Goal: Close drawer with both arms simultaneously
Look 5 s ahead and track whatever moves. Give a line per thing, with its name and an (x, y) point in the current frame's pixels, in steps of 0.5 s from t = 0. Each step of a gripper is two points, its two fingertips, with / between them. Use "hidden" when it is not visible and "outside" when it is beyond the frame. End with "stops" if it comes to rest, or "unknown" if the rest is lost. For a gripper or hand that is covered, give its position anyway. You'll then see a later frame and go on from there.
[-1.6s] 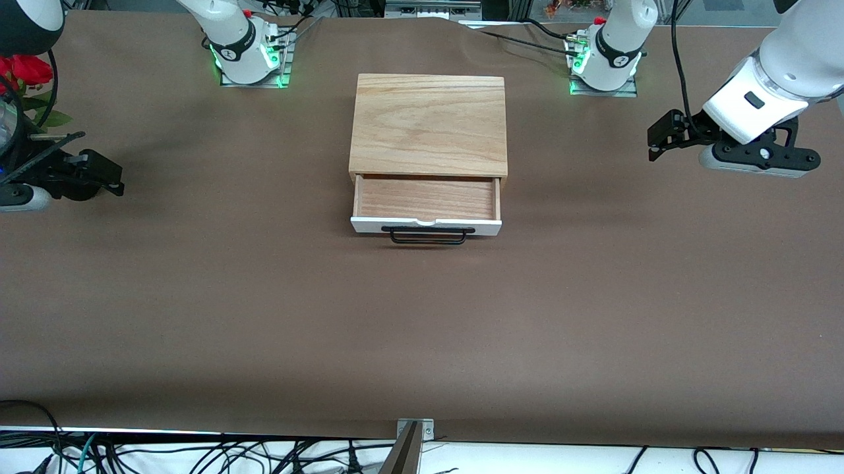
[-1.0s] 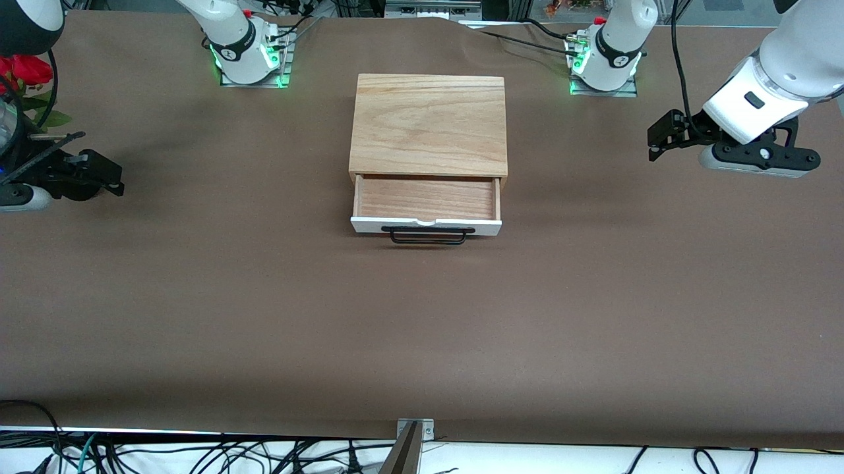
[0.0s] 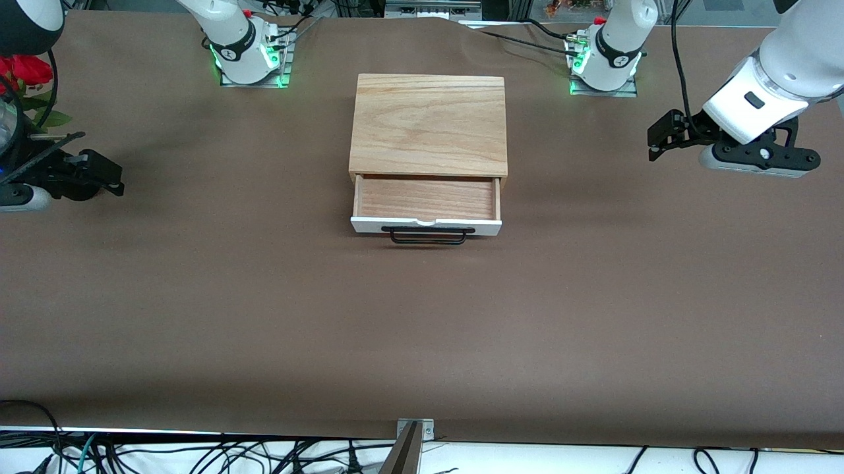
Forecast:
robot's left gripper: (652, 156)/(706, 162) (652, 156)/(706, 162) (652, 156)/(706, 162) (652, 156)/(706, 162) (652, 156)/(706, 162) (667, 167)/(720, 171) (672, 180)/(723, 182) (661, 190)/(709, 194) (585, 218)/(623, 223) (496, 234)/(532, 243) (471, 245)/(505, 252)
robot's right gripper: (64, 194)/(120, 191) (64, 194)/(120, 191) (64, 194)/(120, 191) (64, 194)/(120, 191) (65, 194)/(121, 191) (93, 196)/(149, 191) (191, 220)/(238, 208) (264, 252)/(307, 235) (316, 265)/(354, 249) (341, 271)/(377, 255) (358, 261)/(391, 246)

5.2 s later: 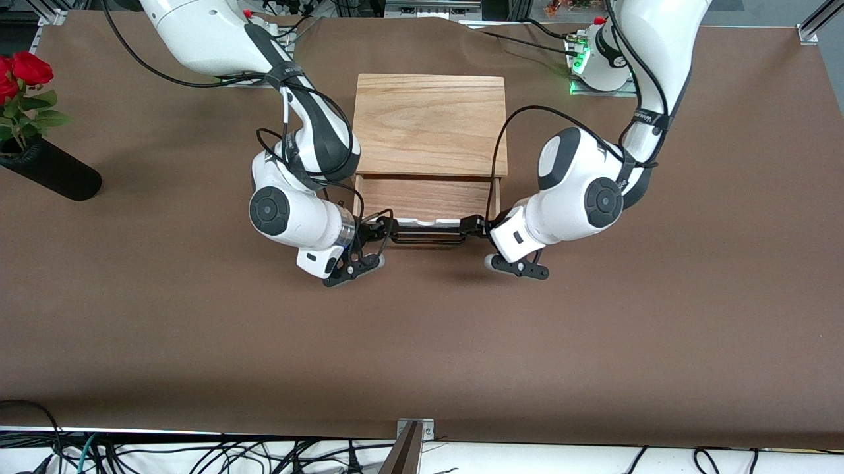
white-fronted wooden drawer: (427, 192) (429, 184) (430, 171) (430, 159) (430, 150) stops
robot's left gripper: (461, 233)/(495, 242) (462, 220)/(496, 229) (465, 203)/(498, 213) (469, 185)/(502, 195) (470, 181)/(503, 191) (483, 186)/(517, 196) (534, 196)/(573, 214) (639, 188)/(687, 201) (653, 178)/(703, 189) (678, 181)/(729, 190) (692, 183)/(743, 190)
robot's right gripper: (361, 250)/(394, 235) (361, 237)/(394, 223) (362, 223)/(394, 209) (361, 208)/(392, 193) (358, 197)/(389, 181) (358, 197)/(389, 181) (351, 226)/(384, 209) (281, 269)/(320, 256) (187, 269)/(233, 262) (98, 237)/(152, 233) (51, 195)/(110, 194)

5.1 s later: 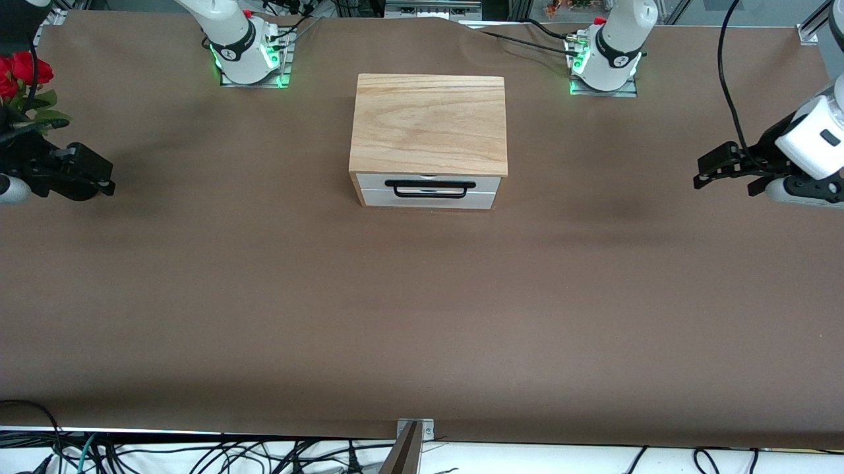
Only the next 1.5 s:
robot's left gripper: (696, 184)/(746, 190) (716, 184)/(769, 189) (712, 183)/(765, 189) (697, 181)/(751, 184)
robot's right gripper: (51, 192)/(111, 191) (62, 176)/(120, 174) (70, 178)/(126, 176) (75, 182)/(130, 180)

